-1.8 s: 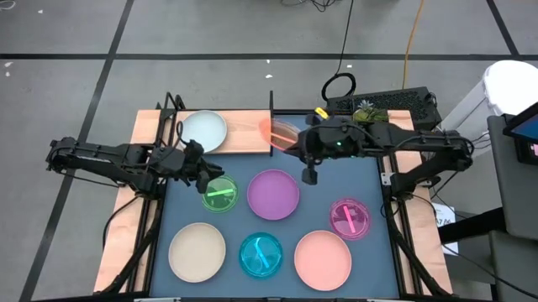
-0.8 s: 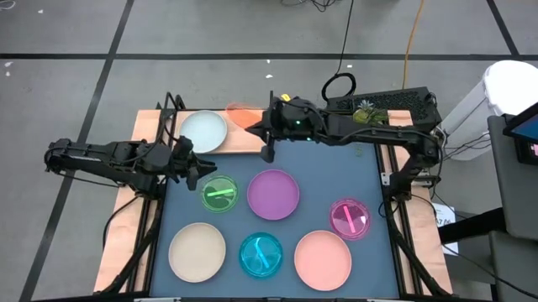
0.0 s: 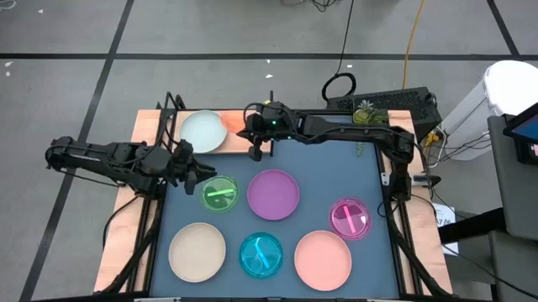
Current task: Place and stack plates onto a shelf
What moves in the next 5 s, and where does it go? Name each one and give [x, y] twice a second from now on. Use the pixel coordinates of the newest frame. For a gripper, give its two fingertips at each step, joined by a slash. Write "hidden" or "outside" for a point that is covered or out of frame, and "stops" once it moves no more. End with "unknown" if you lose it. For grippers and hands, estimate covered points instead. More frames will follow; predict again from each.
translucent orange plate: [239, 122] [240, 127] [248, 125] [249, 127] [247, 133] [247, 138] stops
robot's left gripper: [215, 170]/[217, 174] [215, 170]/[217, 174] [215, 168]/[217, 172] [215, 168]/[217, 172] [215, 167]/[217, 171] [215, 167]/[217, 171] [215, 167]/[217, 171] [215, 167]/[217, 171] [215, 167]/[217, 171] [223, 170]/[225, 175] [245, 160]/[247, 167]
robot's right gripper: [237, 134]/[237, 134] [238, 139]/[238, 139] [244, 137]/[244, 137] [246, 140]/[246, 140] [244, 143]/[244, 143] [242, 152]/[242, 152] [245, 155]/[245, 155] [246, 154]/[246, 153] [244, 152]/[244, 148] [265, 169]/[266, 168] [298, 156]/[299, 155]

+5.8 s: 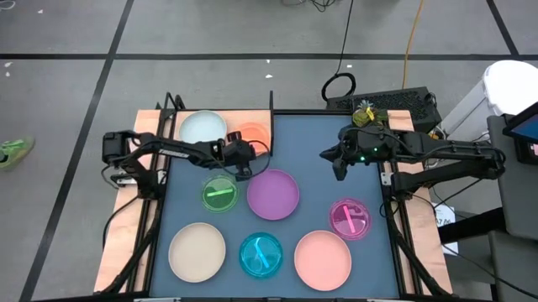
translucent orange plate: [250, 139] [250, 131] stops
robot's left gripper: [249, 152]/[251, 157] [248, 141]/[250, 146] [249, 147]/[252, 152] [242, 173]/[245, 178] [234, 202]/[235, 208] [217, 219]/[218, 226] [207, 233]/[209, 240] [195, 219]/[196, 228] [193, 217]/[193, 229] [195, 227]/[195, 230] [199, 229]/[199, 229]
robot's right gripper: [320, 155]/[321, 153] [320, 155]/[320, 154] [321, 156]/[321, 154] [321, 164]/[322, 163] [317, 176]/[318, 175] [312, 196]/[313, 195] [315, 208]/[316, 207] [316, 209]/[317, 207] [316, 209]/[317, 208] [316, 209]/[316, 208] [314, 202]/[315, 201]

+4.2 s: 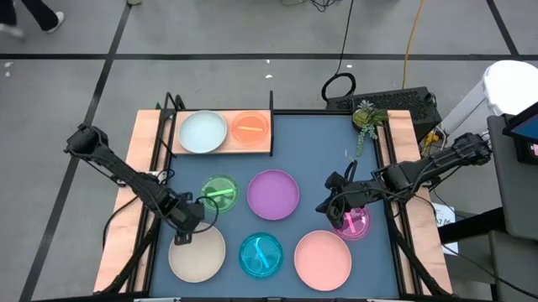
beige plate: [197, 252] [198, 257] [211, 245] [230, 214] [237, 181] [239, 151] [240, 130] [244, 113] [249, 104] [253, 104] [257, 107]
robot's left gripper: [194, 220]/[194, 230] [196, 231]/[196, 231] [201, 222]/[201, 223] [213, 196]/[213, 196] [215, 167]/[215, 167] [213, 151]/[213, 151] [216, 136]/[216, 136] [223, 122]/[223, 122] [226, 112]/[226, 112] [227, 111]/[227, 111] [233, 118]/[237, 118]
robot's right gripper: [316, 209]/[316, 208] [316, 209]/[316, 207] [313, 192]/[313, 191] [305, 170]/[305, 169] [306, 166]/[306, 165] [311, 159]/[311, 158] [300, 130]/[301, 129] [278, 114]/[282, 109] [280, 104]/[285, 97] [282, 95]/[283, 95] [284, 94]/[284, 94]

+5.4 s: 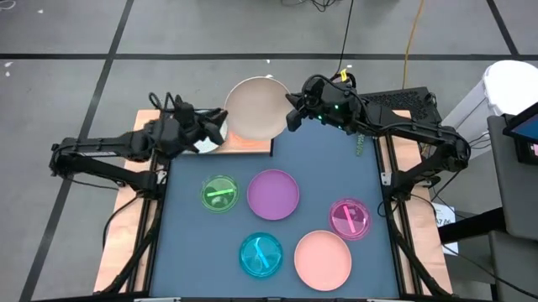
beige plate: [258, 108] [263, 115] [265, 119] [266, 122] [266, 121] [264, 125] [255, 127] [240, 125] [218, 98] [216, 110] [213, 121]
robot's left gripper: [221, 108]/[227, 110] [225, 93]/[233, 98] [238, 107]/[246, 113] [237, 108]/[241, 111] [238, 112]/[242, 114] [237, 115]/[238, 115] [227, 128]/[227, 128] [217, 135]/[218, 135] [199, 115]/[200, 114] [202, 127]/[202, 126] [196, 136]/[197, 135]
robot's right gripper: [287, 96]/[287, 96] [288, 99]/[288, 99] [290, 102]/[290, 102] [291, 103]/[291, 103] [291, 103]/[291, 103] [290, 107]/[293, 105] [313, 115]/[322, 109] [322, 114]/[330, 107] [320, 116]/[327, 108] stops

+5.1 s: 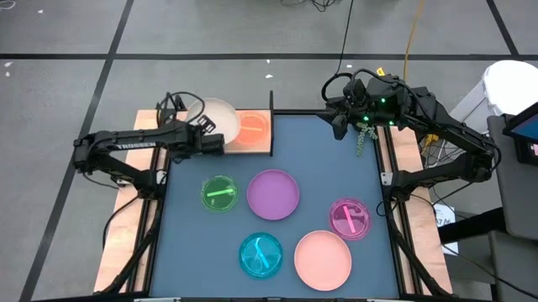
beige plate: [213, 122] [203, 126] [200, 129] stops
robot's left gripper: [193, 135]/[194, 134] [184, 139]/[184, 139] [180, 140]/[182, 139] [181, 140]/[182, 138] [182, 144]/[186, 140] [194, 138]/[202, 136] [225, 150]/[229, 151] [228, 150]/[228, 150] [231, 149]/[231, 149] [226, 147]/[227, 147] [220, 147]/[221, 147]

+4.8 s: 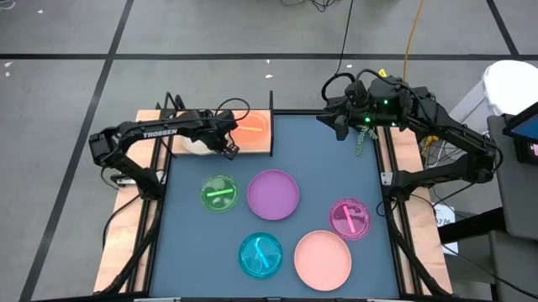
robot's left gripper: [221, 148]/[221, 148] [220, 146]/[220, 146] [220, 144]/[220, 144] [227, 166]/[227, 167] [228, 189]/[228, 189] [237, 203]/[238, 204] stops
robot's right gripper: [317, 117]/[323, 110] [317, 117]/[323, 110] [317, 117]/[323, 110] [320, 131]/[326, 125] [326, 160]/[333, 154] [332, 183]/[338, 174] [342, 198]/[343, 187] [339, 202]/[334, 191] [338, 201]/[334, 194] [338, 209]/[333, 201] [338, 209]/[334, 203]

